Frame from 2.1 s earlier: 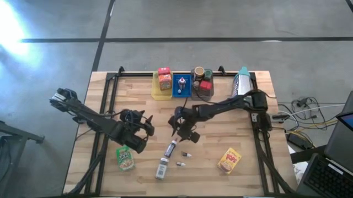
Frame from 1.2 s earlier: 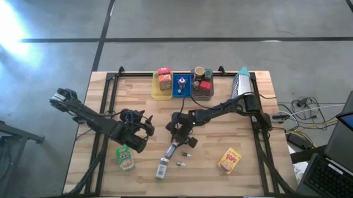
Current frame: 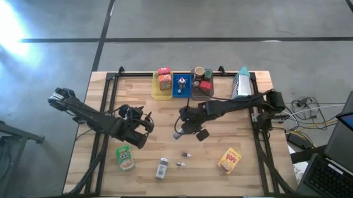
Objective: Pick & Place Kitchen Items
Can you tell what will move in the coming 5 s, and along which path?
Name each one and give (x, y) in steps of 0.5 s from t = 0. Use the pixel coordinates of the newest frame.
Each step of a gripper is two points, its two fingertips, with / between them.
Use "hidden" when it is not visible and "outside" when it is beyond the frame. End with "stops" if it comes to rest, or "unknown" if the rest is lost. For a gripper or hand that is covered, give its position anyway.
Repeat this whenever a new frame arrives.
slim bottle with dark purple label: (180, 132) (191, 117) hidden hidden hidden hidden (203, 117) stops
robot's left gripper: (144, 107)/(152, 112) (143, 104)/(151, 109) (143, 104)/(151, 109) (143, 104)/(151, 109) (143, 104)/(151, 109) (143, 104)/(151, 109) (143, 104)/(151, 109) (143, 104)/(151, 109) (146, 106)/(154, 111) (158, 125)/(164, 130) (165, 153)/(172, 159)
robot's right gripper: (188, 130)/(185, 127) (199, 116)/(197, 112) (209, 115)/(206, 112) (210, 109)/(206, 108) (209, 112)/(205, 111) (208, 114)/(204, 113) (210, 113)/(201, 110) (214, 109)/(205, 104) (216, 112)/(213, 105) (222, 112)/(221, 106) (226, 108)/(226, 105)

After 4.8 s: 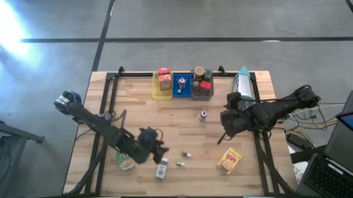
clear spice jar with white cap: (162, 169) hidden hidden hidden hidden hidden hidden hidden (174, 133) (184, 125) (192, 120)
robot's left gripper: (164, 142)/(169, 148) (158, 159)/(166, 164) (158, 162)/(167, 167) (157, 166)/(165, 171) (157, 169)/(165, 174) (156, 169)/(163, 174) (159, 163)/(165, 167) (163, 146)/(168, 152) (176, 130)/(179, 138) (185, 125)/(186, 133) (190, 117)/(190, 126)
robot's right gripper: (224, 111)/(224, 106) (228, 109)/(228, 107) (228, 110)/(228, 108) (224, 112)/(224, 108) (224, 112)/(224, 108) (224, 111)/(224, 109) (223, 111)/(223, 110) (221, 113)/(221, 110) (206, 132)/(205, 126) (204, 135)/(202, 123) (202, 128)/(201, 112)

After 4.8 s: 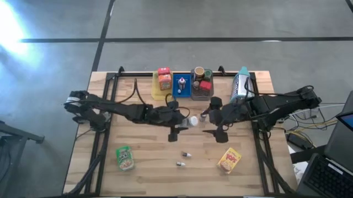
clear spice jar with white cap: (189, 122) (196, 118) (200, 115) (200, 114) (200, 115) (200, 115) (201, 109) (202, 100) (203, 91) (200, 90) (197, 89)
robot's left gripper: (188, 119)/(188, 127) (194, 114)/(194, 123) (200, 110)/(200, 119) (199, 110)/(200, 119) (199, 110)/(200, 119) (199, 109)/(199, 120) (182, 96)/(186, 108) (175, 95)/(181, 106) (168, 94)/(175, 104) stops
robot's right gripper: (203, 131)/(201, 116) (201, 126)/(200, 111) (200, 123)/(200, 108) (201, 120)/(201, 109) (202, 119)/(201, 110) (202, 119)/(201, 111) (205, 112)/(206, 104) (207, 97)/(208, 90) (205, 95)/(206, 88) (200, 89)/(201, 83) (198, 90)/(199, 84)

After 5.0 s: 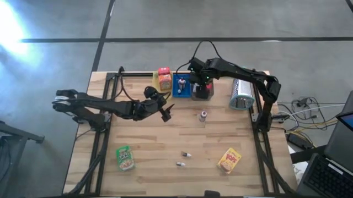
robot's right gripper: (198, 90)/(199, 84) (198, 93)/(198, 87) (196, 94)/(196, 88) (198, 95)/(199, 89) (197, 95)/(198, 87) (197, 90)/(197, 82) (201, 84)/(202, 78) (204, 88)/(205, 84) (213, 97)/(213, 96) (219, 99)/(219, 98) (224, 125)/(222, 120)

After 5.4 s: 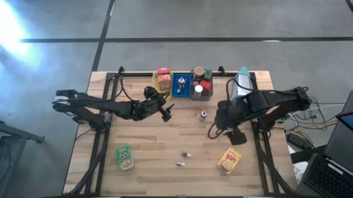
robot's right gripper: (225, 135)/(221, 124) (236, 141)/(233, 126) (246, 149)/(234, 138) (239, 154)/(227, 143) (238, 160)/(228, 148) (240, 160)/(231, 147) (239, 161)/(230, 148) (240, 164)/(230, 152) (240, 164)/(230, 153) stops

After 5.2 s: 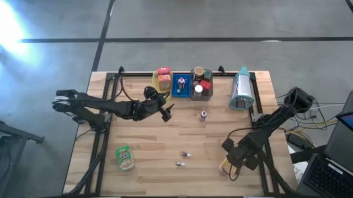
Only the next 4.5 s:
yellow Pops cereal box: (230, 164) (229, 163) (226, 163) (221, 150) (217, 138) (214, 131) (211, 125) stops
robot's right gripper: (242, 164)/(230, 154) (239, 165)/(228, 155) (235, 164)/(225, 155) (230, 155)/(222, 148) (220, 127)/(212, 130) (217, 114)/(207, 119) (215, 115)/(206, 119) (215, 117)/(206, 121) stops

